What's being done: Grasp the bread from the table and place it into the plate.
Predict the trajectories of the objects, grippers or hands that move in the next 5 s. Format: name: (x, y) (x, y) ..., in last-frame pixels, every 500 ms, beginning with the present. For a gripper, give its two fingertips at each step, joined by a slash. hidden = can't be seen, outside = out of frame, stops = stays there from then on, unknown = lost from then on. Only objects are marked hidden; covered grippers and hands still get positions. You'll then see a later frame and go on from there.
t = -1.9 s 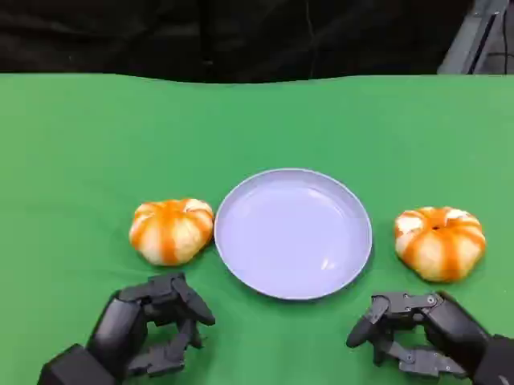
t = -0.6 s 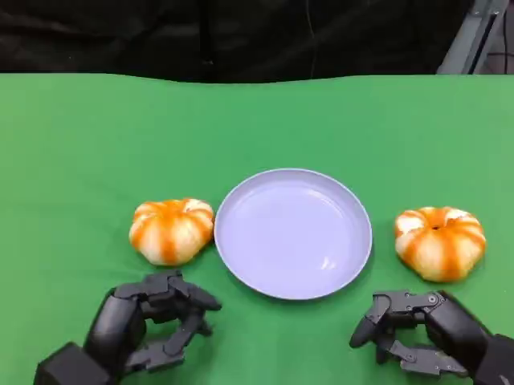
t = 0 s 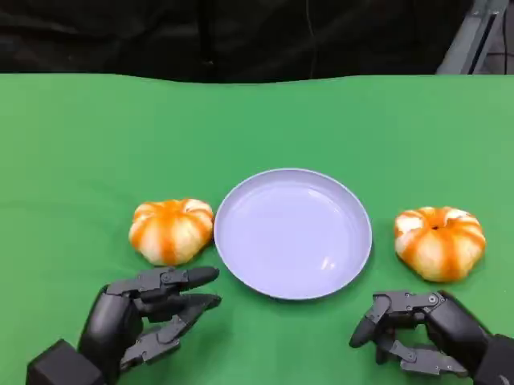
left gripper: (206, 303)/(218, 272) (189, 289)/(180, 228) (179, 292)/(169, 210) (178, 281)/(173, 204) (184, 271)/(183, 198) (189, 270)/(190, 195) (198, 270)/(197, 190) (202, 268)/(202, 189) (195, 264)/(197, 194) (193, 261)/(197, 197) (188, 256)/(196, 204)

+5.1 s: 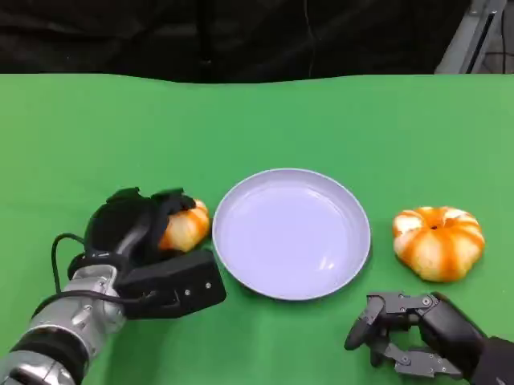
orange-striped bread roll: (168, 224) (166, 209) (163, 194) (195, 178) (239, 177) (279, 197) (281, 204) (285, 214) (291, 220) (293, 232) (292, 239)
left gripper: (186, 254)/(195, 205) (186, 243)/(189, 193) (186, 231)/(183, 180) (215, 218)/(216, 166) (255, 219)/(262, 167) (290, 236)/(302, 185) (289, 240)/(306, 192) (290, 246)/(313, 199) (302, 246)/(319, 188) (312, 229)/(322, 170) (299, 199)/(307, 139)
right gripper: (368, 338)/(346, 348) (368, 338)/(347, 349) (369, 339)/(348, 350) (368, 339)/(347, 349) (365, 339)/(344, 349) (360, 341)/(338, 351) stops

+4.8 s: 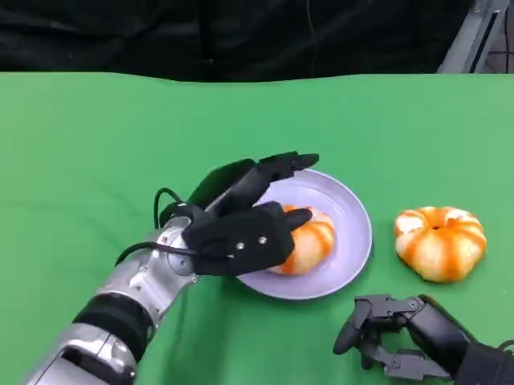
left gripper: (312, 213)/(319, 156) (280, 180)/(288, 114) (256, 188)/(265, 117) (233, 202)/(239, 131) (209, 218)/(214, 147) (189, 242)/(189, 172) (180, 263)/(179, 196) (178, 284)/(178, 220) (196, 306)/(194, 246) (201, 317)/(207, 272) (190, 320)/(208, 306)
right gripper: (357, 342)/(335, 352) (358, 342)/(337, 353) (359, 343)/(337, 354) (360, 346)/(339, 356) (361, 347)/(341, 358) (361, 347)/(341, 356) stops

